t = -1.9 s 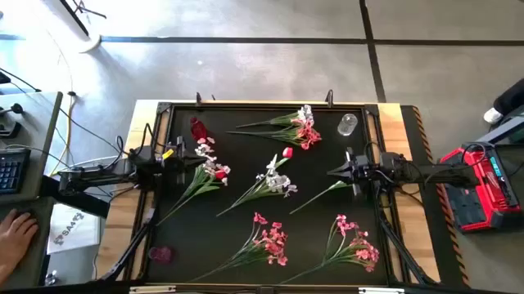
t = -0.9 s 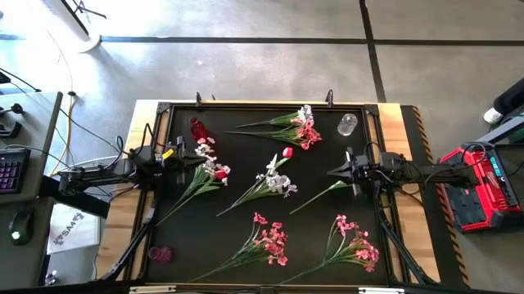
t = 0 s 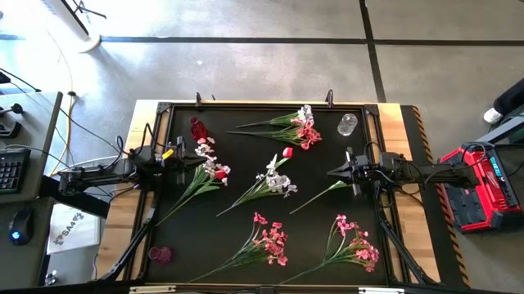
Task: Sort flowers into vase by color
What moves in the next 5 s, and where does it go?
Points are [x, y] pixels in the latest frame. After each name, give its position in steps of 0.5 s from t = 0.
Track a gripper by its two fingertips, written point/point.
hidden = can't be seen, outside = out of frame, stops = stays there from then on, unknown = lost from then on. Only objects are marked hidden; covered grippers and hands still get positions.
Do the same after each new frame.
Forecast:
red tulip: [332, 188] [332, 188] [332, 188] [332, 188] [332, 188] [332, 188] [332, 188] [332, 188] [332, 185] [318, 159] [343, 106]
left gripper: [207, 158]/[207, 160] [207, 158]/[207, 160] [207, 158]/[207, 160] [205, 152]/[205, 154] [203, 147]/[203, 149] [211, 145]/[211, 148] [218, 147]/[219, 152] [218, 150]/[219, 157] [217, 151]/[218, 158] [217, 150]/[218, 156] [216, 144]/[216, 147]
right gripper: [327, 172]/[327, 174] [327, 172]/[327, 174] [327, 172]/[327, 174] [329, 157]/[329, 158] [331, 141]/[331, 143] [329, 148]/[330, 155] [329, 169]/[335, 179] [333, 180]/[339, 188] [335, 179]/[338, 183] [317, 158]/[319, 160] [339, 111]/[341, 113]

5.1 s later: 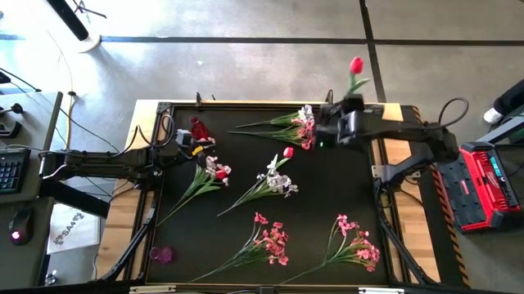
red tulip: [350, 94] [377, 85] [373, 82] [369, 82] [367, 82] [365, 83] [361, 88] stops
left gripper: [215, 143]/[216, 145] [215, 140]/[215, 143] [215, 140]/[215, 143] [216, 142]/[217, 144] [219, 143]/[219, 145] [219, 143]/[219, 145] [220, 144]/[221, 147] [226, 148]/[227, 152] [243, 150]/[243, 157] [277, 148]/[273, 160] [281, 157]/[282, 168]
right gripper: [346, 100]/[347, 103] [373, 90]/[374, 92] [368, 87]/[370, 90] [366, 87]/[367, 90] [364, 87]/[366, 90] [362, 88]/[363, 90] [356, 93]/[358, 96] [348, 100]/[353, 106] [338, 108]/[344, 116] [326, 118]/[330, 127] [321, 122]/[325, 132]

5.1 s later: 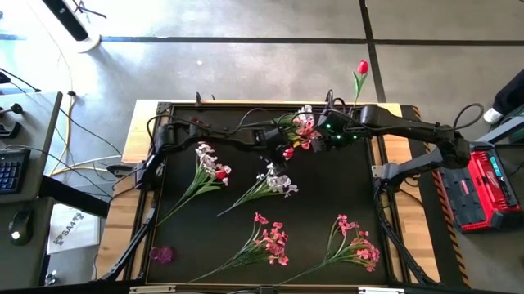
red tulip: [264, 175] [265, 162] [265, 141] [282, 115] [287, 112] [312, 106] [334, 97] [353, 87] [362, 82] [355, 89] [347, 103]
left gripper: [282, 158]/[283, 169] [278, 150]/[281, 155] [276, 131]/[278, 133] [293, 102]/[293, 105] [298, 99]/[298, 101] [290, 100]/[289, 110] [287, 102]/[283, 114] [285, 103]/[279, 116] [284, 104]/[276, 117] [281, 107]/[273, 119] [275, 114]/[268, 125]
right gripper: [320, 123]/[324, 133] [315, 125]/[318, 136] [305, 129]/[309, 140] [289, 121]/[290, 132] [284, 121]/[285, 126] [309, 114]/[310, 116] [330, 105]/[331, 107] [348, 95]/[350, 98] [357, 91]/[359, 94] [353, 94]/[356, 97] [349, 95]/[357, 102]

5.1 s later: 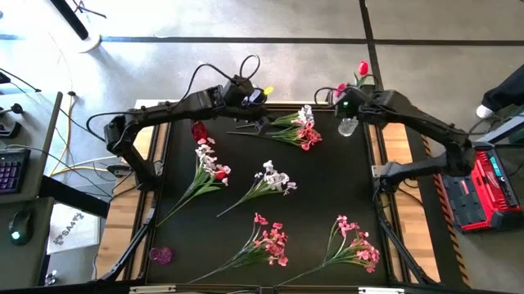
red tulip: [197, 193] [197, 193] [197, 193] [197, 193] [197, 193] [198, 194] [202, 201] [231, 182] [256, 133] [267, 124] [281, 120]
left gripper: [274, 115]/[267, 126] [249, 137]/[240, 147] [223, 166]/[215, 174] [209, 181]/[206, 188] [204, 185]/[208, 192] [205, 188]/[207, 191] [211, 192]/[213, 195] [236, 178]/[236, 180] [259, 139]/[258, 142] [271, 132]/[271, 134] [273, 131]/[272, 136]
right gripper: [349, 96]/[357, 103] [356, 97]/[362, 107] [346, 103]/[351, 113] [336, 106]/[341, 116] [333, 107]/[339, 117] [332, 107]/[338, 117] [326, 109]/[331, 119] [309, 119]/[312, 130] [292, 121]/[291, 132] [272, 122]/[271, 134] [279, 121]/[278, 129]

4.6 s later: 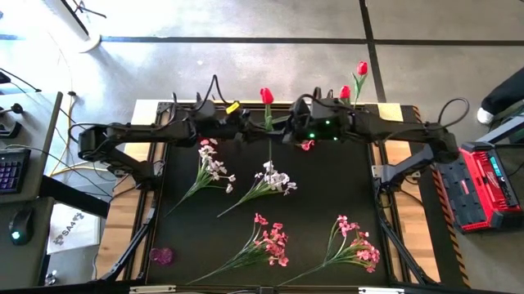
red tulip: [269, 125] [283, 119] [297, 113] [324, 104] [350, 95] [371, 88] [365, 88] [356, 98] [350, 104] stops
left gripper: [273, 132]/[273, 135] [273, 131]/[272, 136] [273, 129]/[271, 137] [273, 128]/[271, 137] [273, 126]/[271, 136] [273, 125]/[271, 136] [274, 124]/[273, 136] [268, 131]/[265, 141] [254, 142]/[252, 150] [229, 158]/[231, 166] [204, 175]/[210, 181]
right gripper: [268, 123]/[267, 135] [281, 120]/[281, 128] [295, 118]/[295, 121] [320, 109]/[321, 112] [346, 100]/[347, 103] [365, 93]/[367, 96] [359, 94]/[361, 96] [358, 92]/[364, 98] [358, 92]/[366, 101] [361, 95]/[367, 104] [363, 97]/[368, 108]

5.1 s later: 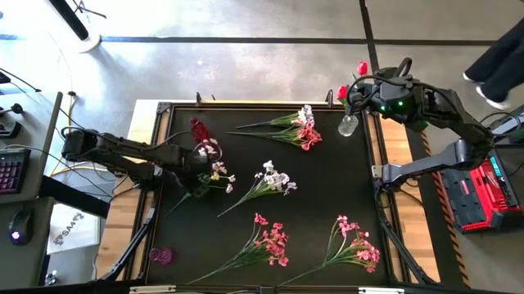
white flower bunch: [205, 174] [211, 175] [207, 151] [197, 111] [186, 72] [176, 78] [179, 90] [177, 96] [175, 101] [177, 99] [176, 97]
left gripper: [199, 179]/[206, 185] [205, 182]/[209, 185] [204, 163]/[206, 165] [199, 129]/[201, 131] [193, 95]/[196, 96] [183, 100]/[186, 101] [187, 109]/[190, 111] [188, 112]/[194, 116] [188, 114]/[198, 120] [194, 131]/[201, 140] [208, 155]/[209, 166]
right gripper: [363, 97]/[368, 109] [363, 97]/[368, 108] [363, 97]/[367, 108] [361, 97]/[366, 109] [359, 98]/[364, 109] [359, 98]/[364, 109] [358, 98]/[363, 109] [356, 99]/[361, 110] [355, 100]/[359, 111] [337, 119]/[343, 129] [325, 141]/[332, 150]

